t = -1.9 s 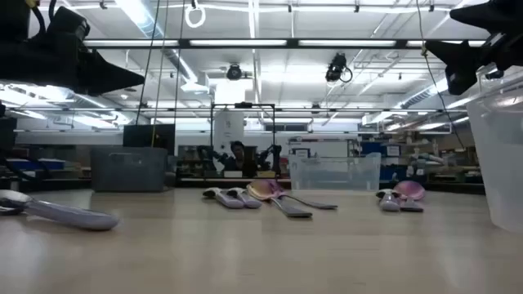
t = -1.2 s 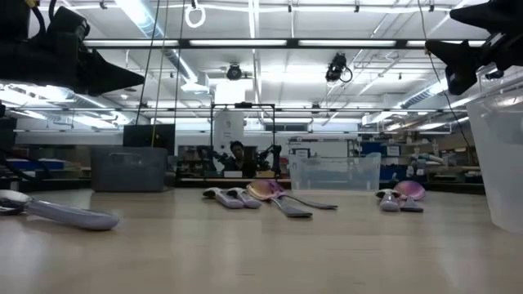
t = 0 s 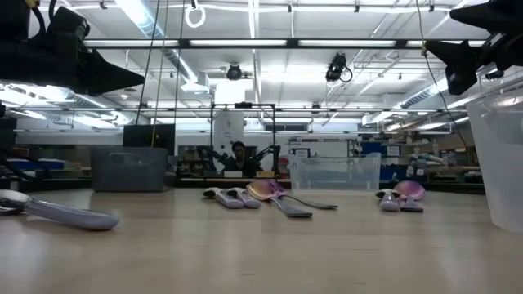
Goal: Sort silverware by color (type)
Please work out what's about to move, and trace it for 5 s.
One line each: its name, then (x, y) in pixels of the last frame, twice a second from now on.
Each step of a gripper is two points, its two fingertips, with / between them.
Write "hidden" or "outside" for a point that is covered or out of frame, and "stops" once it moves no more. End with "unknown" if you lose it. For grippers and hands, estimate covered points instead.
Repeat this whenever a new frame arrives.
robot's left gripper: (143, 81)/(143, 81) (143, 81)/(143, 81) (144, 77)/(144, 76) (144, 77)/(144, 75) (143, 51)/(142, 48) (143, 33)/(143, 30) (154, 39)/(155, 37) (158, 27)/(161, 22) stops
robot's right gripper: (449, 17)/(425, 46) (449, 17)/(425, 46) (449, 17)/(425, 46) (444, 11)/(423, 41) (424, 23)/(414, 50) (416, 31)/(411, 59) (376, 46)/(380, 64) (346, 79)/(359, 92) (365, 131)/(385, 137) (400, 171)/(420, 168) (410, 200)/(431, 198)

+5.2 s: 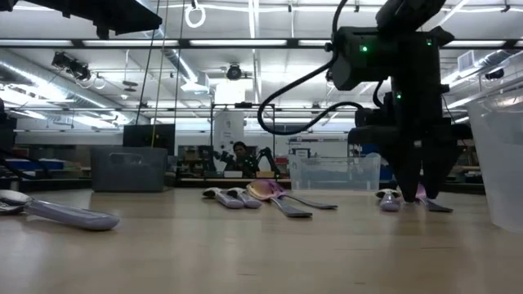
iridescent pink metal spoon: (424, 198) (424, 198) (426, 186) (393, 157) (329, 110) (314, 105) (320, 121) (327, 141) (337, 155) (337, 165) (335, 175)
robot's left gripper: (160, 26)/(163, 22) (160, 29)/(163, 26) (160, 29)/(163, 26) (160, 29)/(163, 26) (169, 37)/(173, 34) (173, 45)/(178, 43) (173, 28)/(178, 27) stops
robot's right gripper: (413, 200)/(434, 198) (430, 208)/(436, 207) (434, 190)/(436, 190) (396, 160)/(397, 160) (324, 109)/(324, 109) (318, 109)/(318, 108) (324, 117)/(324, 117) (330, 150)/(331, 150) (339, 157)/(340, 157) (339, 169)/(340, 169) (339, 174)/(342, 174)

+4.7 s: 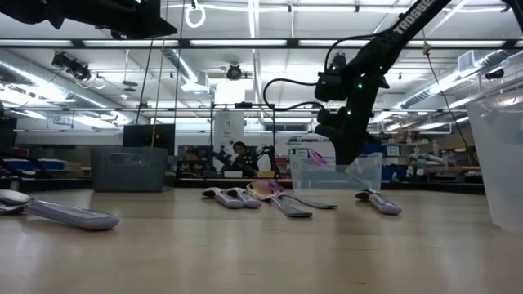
iridescent pink metal spoon: (337, 167) (333, 180) stops
iridescent pink metal spoon: (293, 195) (293, 195) (293, 195) (293, 195) (293, 195) (294, 195) (298, 195) (301, 193) (301, 172) (302, 135) (308, 101)
robot's right gripper: (339, 171)/(340, 171) (335, 170)/(340, 171) (304, 136)/(310, 138) (290, 124)/(297, 126) (289, 160)/(298, 161) (282, 182)/(292, 182) (289, 205)/(298, 204) (294, 201)/(295, 201) (295, 176)/(296, 176) (295, 129)/(296, 129) (305, 98)/(306, 98)

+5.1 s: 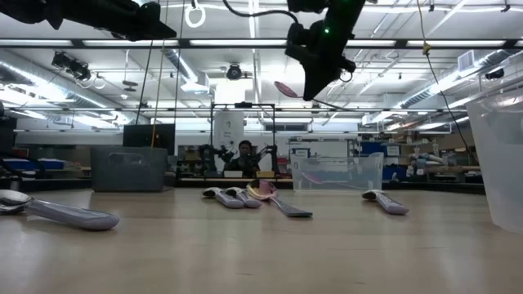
iridescent pink metal spoon: (310, 99) (325, 131) (328, 149) (332, 166) (334, 180) stops
lavender-handled spoon: (224, 198) (224, 198) (224, 198) (224, 198) (224, 198) (224, 198) (224, 198) (224, 198) (224, 198) (224, 198) (202, 198)
robot's left gripper: (172, 34)/(177, 34) (172, 34)/(177, 34) (172, 34)/(177, 34) (172, 34)/(177, 34) (188, 31)/(191, 26) (202, 88)/(205, 83) (222, 95)/(230, 89) (224, 160)/(234, 155) (215, 154)/(227, 149) (201, 181)/(226, 174) (216, 198)/(238, 197)
robot's right gripper: (308, 100)/(309, 100) (325, 132)/(325, 132) (332, 158)/(333, 158) (336, 169)/(339, 169) (318, 138)/(322, 139) (312, 72)/(314, 73) (337, 60)/(339, 61) (353, 55)/(355, 56) stops

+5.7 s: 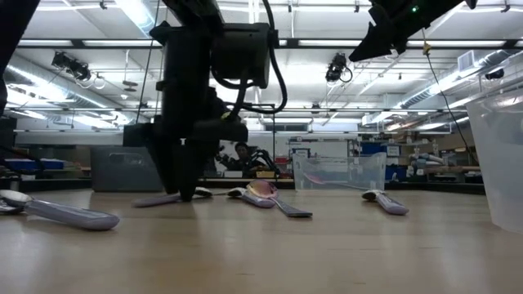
lavender-handled spoon: (171, 198) (162, 197) (160, 197) (170, 166) (176, 125) (169, 98) (156, 100) (149, 117) (143, 143) (139, 158) (135, 171)
robot's left gripper: (161, 201)/(172, 206) (159, 204)/(162, 205) (169, 198)/(172, 199) (172, 183)/(175, 184) (190, 119)/(194, 118) (171, 97)/(174, 96) (160, 99)/(164, 100) (147, 118)/(150, 120) (146, 143)/(149, 145) (139, 163)/(142, 165) (141, 170)/(144, 171)

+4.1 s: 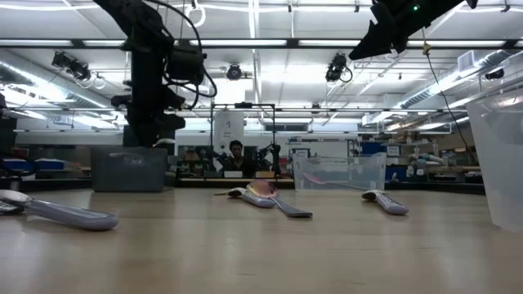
lavender-handled spoon: (142, 148) (138, 160) (134, 173) (133, 180) stops
robot's left gripper: (145, 147)/(148, 149) (140, 165)/(143, 167) (141, 171)/(144, 172) (136, 173)/(143, 174) (147, 153)/(155, 154) (158, 131)/(164, 129) (151, 123)/(156, 119) (129, 115)/(136, 109) (85, 115)/(97, 109) outside/(20, 110) (52, 151)/(61, 140)
robot's right gripper: (350, 57)/(352, 58) (349, 55)/(351, 57) (349, 55)/(351, 56) (349, 55)/(351, 56) (349, 55)/(351, 56) (349, 55)/(351, 56) (348, 53)/(350, 54) (347, 54)/(349, 55) (330, 71)/(331, 70) (329, 69)/(331, 68) (327, 60)/(329, 59)

